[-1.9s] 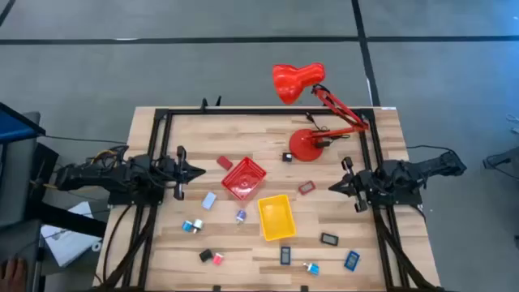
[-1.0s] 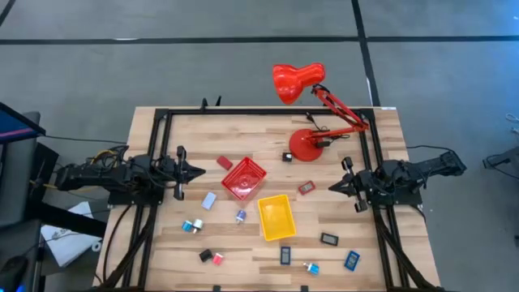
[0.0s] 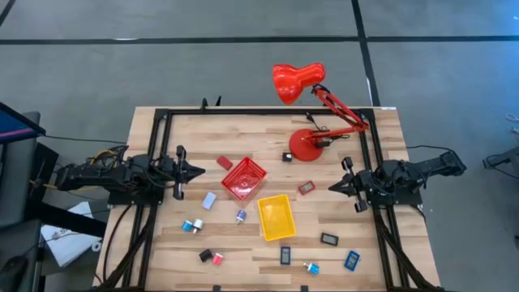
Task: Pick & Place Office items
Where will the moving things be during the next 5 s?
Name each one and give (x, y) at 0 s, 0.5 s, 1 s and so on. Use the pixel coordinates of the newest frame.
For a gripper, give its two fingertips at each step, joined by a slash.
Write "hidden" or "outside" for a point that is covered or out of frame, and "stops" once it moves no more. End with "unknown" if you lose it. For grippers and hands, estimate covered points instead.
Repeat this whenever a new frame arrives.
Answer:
robot's left gripper: (206, 171)/(206, 171) (205, 170)/(205, 170) (206, 167)/(206, 167) (219, 158)/(219, 158) (215, 151)/(215, 151) (211, 158)/(211, 158) (212, 158)/(212, 159) (214, 158)/(214, 158) (218, 160)/(218, 160) stops
robot's right gripper: (328, 188)/(328, 188) (329, 185)/(329, 185) (331, 174)/(331, 174) (336, 154)/(336, 154) (331, 153)/(331, 153) (323, 174)/(323, 174) (315, 179)/(315, 179) (308, 175)/(308, 175) (310, 183)/(310, 183) (311, 193)/(307, 188) (307, 193)/(300, 182)

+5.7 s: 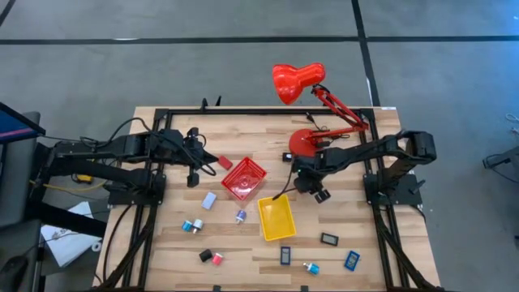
red digital thermometer: hidden (289, 178) (254, 168) (244, 176) (246, 180) stops
robot's left gripper: (219, 159)/(219, 159) (218, 159)/(218, 159) (210, 150)/(210, 150) (209, 150)/(209, 150) (209, 150)/(209, 150) (209, 150)/(209, 150) (209, 150)/(209, 150) (220, 159)/(220, 159) (220, 151)/(220, 153) (217, 154)/(215, 160) (220, 153)/(215, 164)
robot's right gripper: (305, 191)/(301, 186) (288, 182)/(285, 176) (253, 170)/(251, 164) (244, 180)/(242, 174) (245, 181)/(242, 172) (248, 181)/(245, 170) (252, 168)/(249, 154) (277, 149)/(275, 137) (303, 142)/(304, 133) (302, 156)/(302, 147) (300, 158)/(300, 150)

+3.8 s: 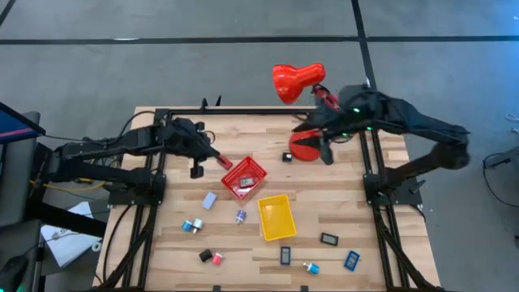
red rectangular case: (225, 162) (225, 162) (225, 162) (225, 162) (225, 162) (225, 162) (227, 161) (234, 162) (249, 176) stops
robot's left gripper: (220, 154)/(220, 154) (221, 151)/(220, 156) (216, 154)/(212, 162) (225, 153)/(219, 164) (223, 156)/(216, 166) (223, 159)/(219, 165) (223, 148)/(221, 155) (232, 167)/(232, 175) (243, 172)/(246, 179) (242, 171)/(246, 179) (241, 163)/(247, 174)
robot's right gripper: (294, 142)/(294, 132) (302, 153)/(303, 144) (300, 158)/(301, 150) stops

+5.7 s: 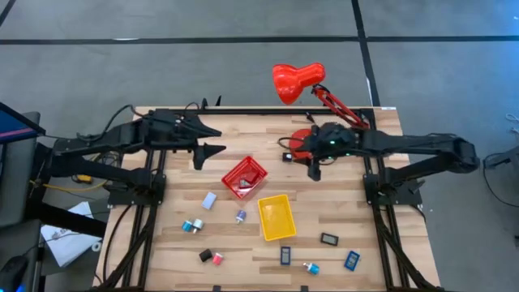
black plug adapter: (287, 157) (287, 157) (287, 157) hidden hidden hidden (285, 171) (282, 178) hidden (275, 212) (275, 212)
robot's left gripper: (222, 133)/(226, 147) (226, 134)/(230, 148) (226, 133)/(230, 148) (227, 133)/(231, 148) (227, 133)/(231, 148) (227, 133)/(231, 148) (227, 133)/(231, 147) (227, 133)/(231, 147) (227, 133)/(231, 147) (227, 132)/(231, 147) (226, 145)/(230, 160)
robot's right gripper: (292, 160)/(293, 152) (289, 158)/(290, 145) (287, 163)/(288, 151) (285, 165)/(286, 153) (283, 161)/(283, 155) (288, 160)/(288, 155) (284, 161)/(283, 154) (280, 193)/(279, 186) (276, 212)/(275, 205) (275, 213)/(274, 202) (275, 193)/(275, 180)

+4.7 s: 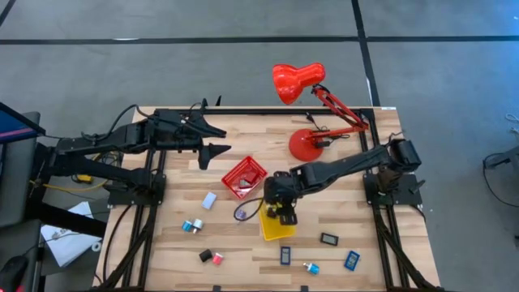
robot's left gripper: (227, 133)/(231, 146) (227, 159)/(233, 173) (236, 209)/(246, 219) (227, 208)/(239, 214) (230, 211)/(243, 216) (235, 208)/(247, 213) (238, 213)/(250, 219) (237, 215)/(244, 219) (242, 212)/(247, 214) (259, 198)/(263, 201) (267, 205)/(272, 208)
robot's right gripper: (275, 211)/(274, 199) (280, 180)/(282, 167) (296, 171)/(297, 158) (297, 172)/(298, 159) (297, 171)/(297, 158) (297, 171)/(297, 158) (297, 172)/(298, 158) (298, 172)/(299, 158) (299, 165)/(300, 152) stops

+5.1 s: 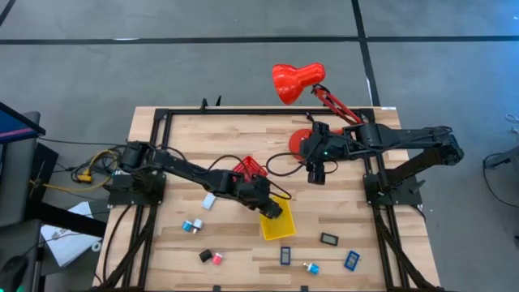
purple plug adapter: hidden (283, 213) (272, 226) stops
robot's left gripper: (268, 207)/(273, 210) (270, 208)/(278, 213) (250, 196)/(258, 204) (204, 189)/(214, 195) (201, 199)/(211, 202) (200, 197)/(211, 202) (202, 193)/(215, 199) (201, 196)/(213, 202) (204, 198)/(210, 201) (216, 182)/(222, 183) (233, 175)/(238, 176)

